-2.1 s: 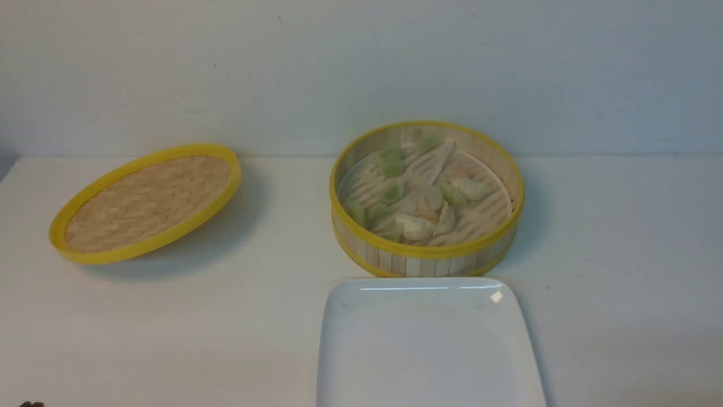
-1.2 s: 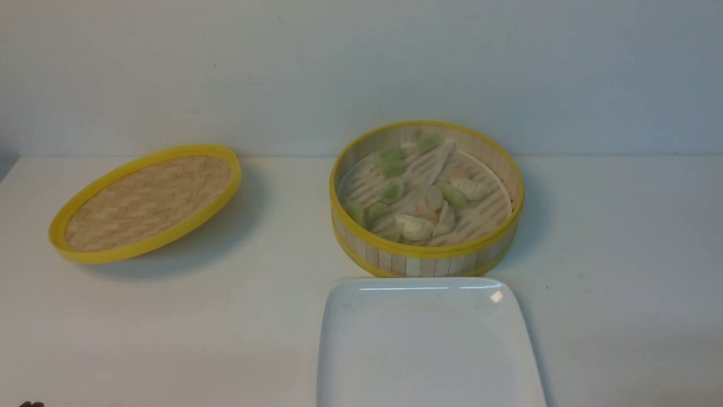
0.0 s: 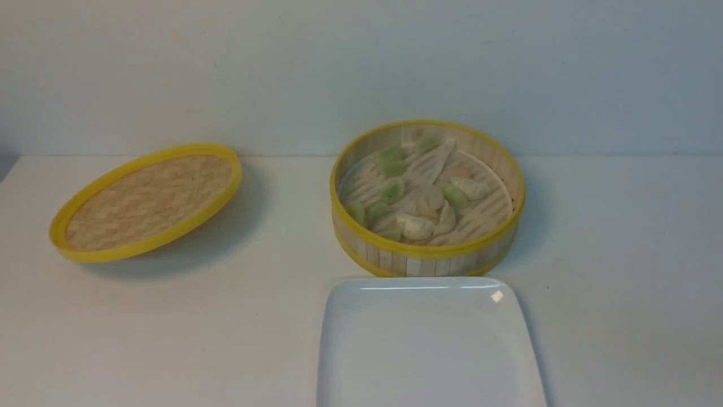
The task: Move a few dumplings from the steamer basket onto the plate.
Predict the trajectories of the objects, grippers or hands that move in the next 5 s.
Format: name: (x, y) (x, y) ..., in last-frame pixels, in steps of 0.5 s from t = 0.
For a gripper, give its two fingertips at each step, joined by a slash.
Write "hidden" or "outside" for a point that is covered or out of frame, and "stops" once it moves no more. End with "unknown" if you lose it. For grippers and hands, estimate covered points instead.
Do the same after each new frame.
green dumpling: (356, 214) (356, 214) (356, 214) (356, 214) (357, 214) (360, 210) (360, 181) (363, 184) (378, 311) (402, 394) (399, 397)
robot's left gripper: outside (159, 245)/(159, 245) (312, 207)/(312, 207) (372, 172)/(373, 173) (365, 179)/(386, 195) (378, 203)/(394, 217) (381, 183)/(389, 191) (366, 149)/(377, 157) (389, 332)/(401, 343) (404, 365)/(427, 389) (325, 259)/(327, 260)
robot's right gripper: outside outside outside outside outside outside outside outside outside outside (642, 183)/(642, 183)

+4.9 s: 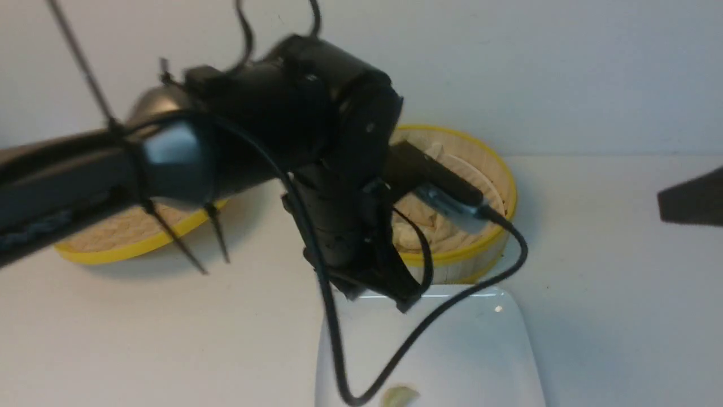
white dumpling: (442, 224) (442, 224) (442, 224) (450, 211) (459, 228) (457, 336) (426, 363) (418, 364) stops
robot's left gripper: (354, 291)/(361, 297) (206, 284)/(206, 284) (115, 325)/(115, 325) (96, 315)/(96, 315) (85, 304)/(85, 304) (98, 267)/(98, 267) (101, 265)/(101, 265) (123, 232)/(123, 232) (192, 151)/(192, 151) (260, 160)/(260, 160) (103, 133)/(103, 133)
robot's right gripper: (669, 207)/(669, 207) (513, 182)/(515, 182) (435, 210)/(464, 209) (439, 224)/(451, 223) (471, 138)/(486, 136) (453, 324)/(468, 317) (426, 335)/(453, 320) (496, 240)/(500, 237) outside outside outside

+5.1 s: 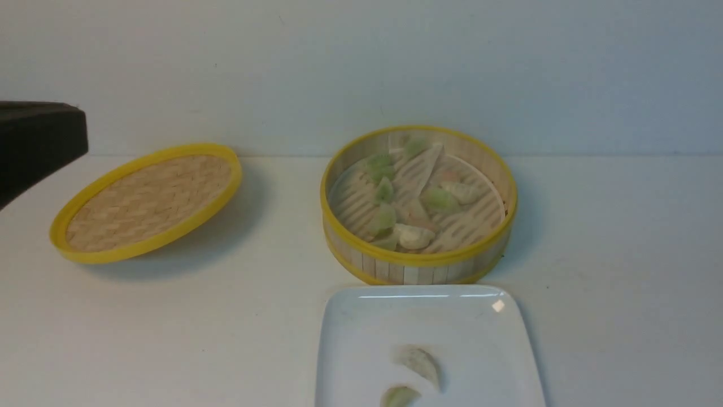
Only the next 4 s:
robot's left gripper: (82, 128)/(82, 128) (71, 128)/(71, 128) (50, 276)/(50, 276) outside stops

